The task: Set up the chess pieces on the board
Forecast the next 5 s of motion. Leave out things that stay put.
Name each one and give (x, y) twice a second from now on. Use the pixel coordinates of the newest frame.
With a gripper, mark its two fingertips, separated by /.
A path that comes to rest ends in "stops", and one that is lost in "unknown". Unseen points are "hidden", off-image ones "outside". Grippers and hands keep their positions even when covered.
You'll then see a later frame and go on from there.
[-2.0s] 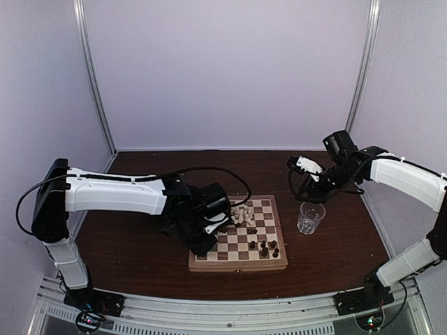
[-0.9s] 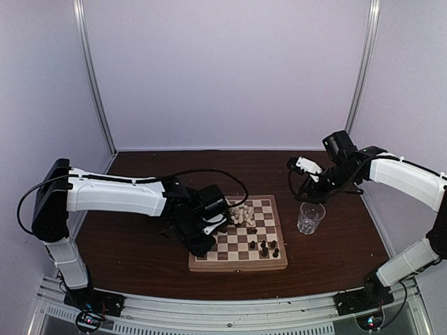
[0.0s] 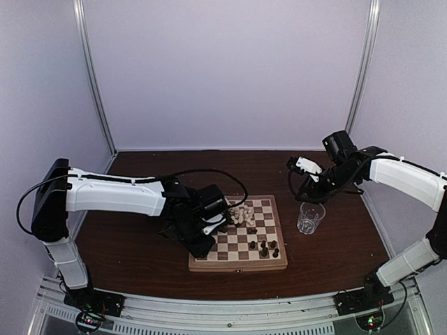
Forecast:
dark pawn: (252, 231) (252, 231) (252, 231) (252, 231) (252, 231) (251, 227) (249, 220) (248, 218) (250, 217) (255, 184) (256, 172)
left gripper: (196, 258)/(206, 255) (204, 238)/(216, 233) (207, 222)/(213, 214) (208, 221)/(214, 214) (208, 221)/(214, 214) (221, 224)/(225, 218) (241, 223)/(243, 217) (246, 221)/(247, 216) (249, 217)/(249, 214) (252, 187)/(252, 183) (254, 175)/(254, 171)
right gripper: (297, 198)/(302, 200) (275, 210)/(280, 213) (256, 226)/(260, 231) (255, 228)/(258, 233) (252, 230)/(254, 234) (251, 226)/(253, 230) (250, 218)/(252, 221) (250, 216)/(252, 221) (252, 216)/(253, 221) (260, 184)/(261, 190) (258, 171)/(259, 177)

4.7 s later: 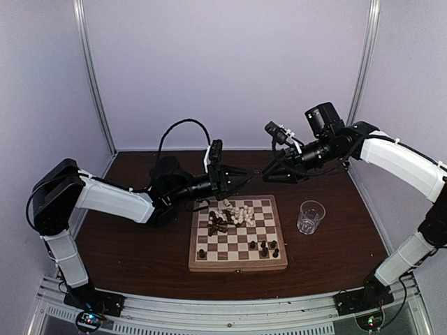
dark pawn: (256, 172) (256, 171) (256, 173) (256, 179) (257, 185) (244, 235) (242, 245) stops
left gripper: (254, 176)/(254, 172) (254, 174)/(254, 171) (246, 175)/(246, 171) (227, 180)/(229, 173) (209, 185)/(212, 176) (189, 194)/(190, 190) (183, 196)/(184, 193) (182, 197)/(183, 193) (183, 198)/(184, 195) (184, 200)/(184, 197) (183, 202)/(184, 199)
right gripper: (262, 172)/(263, 180) (256, 170)/(258, 176) (254, 171)/(256, 175) (256, 176)/(257, 180) (258, 183)/(259, 186) (242, 234)/(246, 236) (240, 245)/(244, 246) stops

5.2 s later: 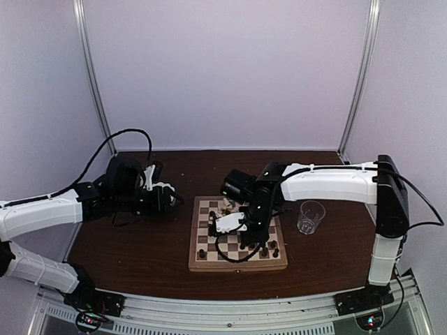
dark pawn: (212, 232) (212, 232) (212, 232) hidden hidden hidden (230, 208) (233, 205) (233, 204) (233, 205) (229, 205)
left gripper: (183, 203)/(184, 200) (209, 227)/(216, 220) (207, 238)/(214, 231) (208, 238)/(215, 232) (210, 237)/(215, 233) (216, 229)/(219, 225) (225, 216)/(227, 212) (231, 210)/(232, 206) (233, 209)/(233, 205) (232, 209)/(233, 206) (228, 209)/(229, 205)
right gripper: (240, 244)/(247, 245) (276, 217)/(282, 219) (281, 205)/(285, 208) (281, 204)/(285, 208) (280, 205)/(284, 209) (269, 202)/(273, 205) (252, 196)/(254, 200) (240, 198)/(243, 202) (234, 201)/(237, 204) (233, 202)/(235, 205) (229, 200)/(230, 204)

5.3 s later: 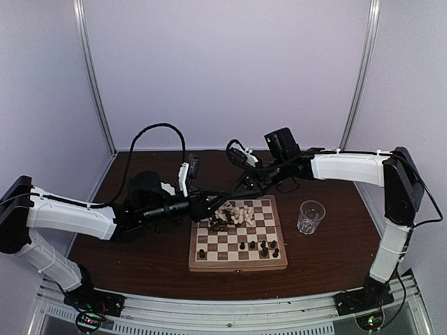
dark pawn: (229, 196) (228, 193) (228, 193) (225, 185) (208, 218) (200, 239) (203, 243) (202, 245) stops
left gripper: (227, 199)/(228, 195) (228, 196)/(228, 193) (228, 195)/(228, 193) (223, 190)/(224, 186) (205, 221)/(208, 218) (198, 241)/(201, 239) (201, 245)/(205, 243) (201, 247)/(204, 245) (199, 248)/(203, 246) (199, 248)/(204, 247) (202, 236)/(209, 233)
right gripper: (229, 193)/(230, 198) (228, 190)/(229, 194) (228, 188)/(229, 193) (254, 176)/(255, 180) (283, 201)/(286, 205) (286, 203)/(290, 207) stops

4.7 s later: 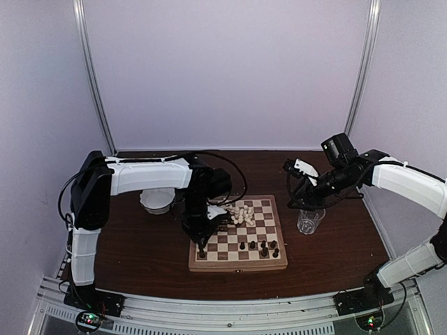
dark pawn: (222, 229) (222, 229) (222, 229) (222, 229) (222, 229) (222, 228) (221, 227) (221, 223) (224, 222) (226, 222) (228, 218)
left gripper: (198, 248)/(205, 247) (204, 228)/(212, 224) (211, 229)/(217, 224) (216, 231)/(220, 225) (215, 233)/(219, 228) (215, 234)/(218, 230) (215, 232)/(217, 229) (215, 225)/(217, 223) (219, 225)/(221, 222) (222, 224)/(223, 221) (223, 220)/(225, 217)
right gripper: (287, 204)/(291, 208) (287, 204)/(291, 208) (287, 204)/(291, 208) (287, 204)/(291, 208) (287, 204)/(291, 208) (287, 204)/(291, 208) (283, 205)/(287, 208) (259, 208)/(262, 212) (241, 216)/(244, 222) (231, 220)/(234, 226) (230, 219)/(233, 225)

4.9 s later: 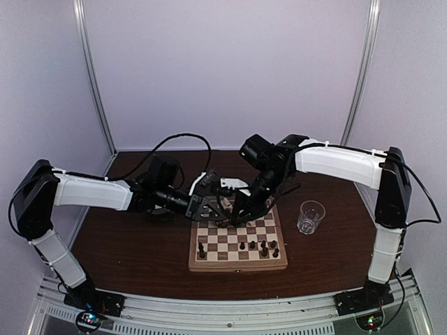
dark pawn: (228, 218) (228, 218) (228, 218) (216, 236) (210, 244) stops
dark pawn: hidden hidden hidden (212, 216) (212, 216) (212, 216) hidden hidden (221, 245) stops
left gripper: (223, 220)/(225, 217) (223, 222)/(224, 218) (223, 222)/(224, 218) (215, 229)/(217, 225) (207, 228)/(210, 224) (207, 227)/(212, 223) (217, 235)/(222, 233) (218, 242)/(223, 240) (219, 247)/(223, 246) stops
right gripper: (230, 220)/(233, 225) (232, 216)/(235, 221) (232, 217)/(235, 221) (236, 220)/(240, 225) (243, 223)/(246, 227) (266, 213)/(269, 216) (297, 204)/(302, 207) (301, 200)/(305, 202) stops

